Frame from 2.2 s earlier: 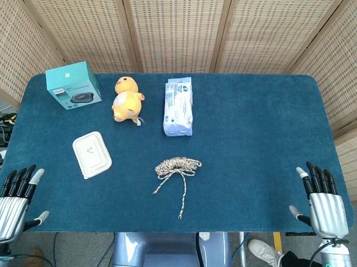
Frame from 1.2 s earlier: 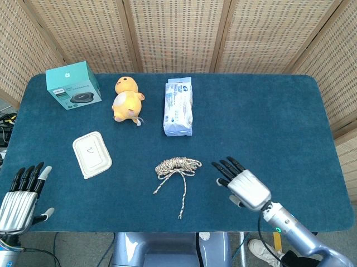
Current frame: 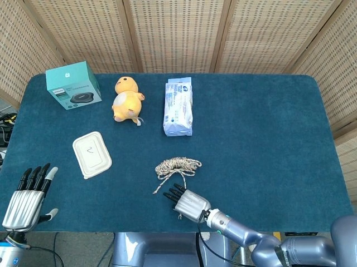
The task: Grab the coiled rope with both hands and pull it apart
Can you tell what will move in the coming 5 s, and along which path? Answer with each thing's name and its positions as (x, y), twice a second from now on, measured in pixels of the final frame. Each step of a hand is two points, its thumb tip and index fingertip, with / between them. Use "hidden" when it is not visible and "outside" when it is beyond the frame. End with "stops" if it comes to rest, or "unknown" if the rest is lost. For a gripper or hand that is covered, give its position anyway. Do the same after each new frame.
left robot hand: (56, 210)/(56, 169) (57, 210)/(57, 169) (57, 210)/(57, 169) (58, 210)/(58, 169) (62, 207)/(64, 167) (82, 197)/(90, 163) (117, 188)/(130, 166) (141, 191)/(153, 174) (152, 194)/(162, 177) (156, 194)/(165, 177) (153, 191)/(159, 175)
right robot hand: (181, 211)/(175, 209) (181, 211)/(176, 210) (182, 210)/(178, 208) (184, 209)/(180, 207) (190, 204)/(186, 202) (201, 197)/(197, 194) (206, 192)/(203, 190) (207, 191)/(203, 188) stops

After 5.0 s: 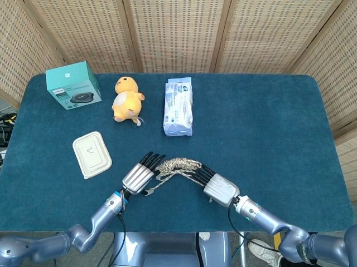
coiled beige speckled rope: (178, 167) (178, 167) (178, 167) (178, 167) (178, 167) (178, 167) (178, 167) (176, 166) (173, 166) (171, 168) (171, 169)
left robot hand: (153, 191)/(159, 175) (154, 190)/(159, 177) (154, 186)/(158, 178) (153, 184)/(157, 179) (154, 183)/(157, 179) (153, 180)/(156, 177) (144, 173)/(147, 170) (117, 160)/(120, 157) (94, 155)/(97, 150) (88, 159)/(91, 141) (75, 167)/(75, 128)
right robot hand: (209, 190)/(205, 187) (209, 190)/(205, 187) (208, 190)/(205, 187) (208, 190)/(205, 187) (209, 190)/(205, 187) (209, 189)/(206, 187) (213, 184)/(210, 182) (229, 172)/(226, 169) (249, 164)/(245, 161) (258, 168)/(249, 154) (266, 175)/(256, 143)

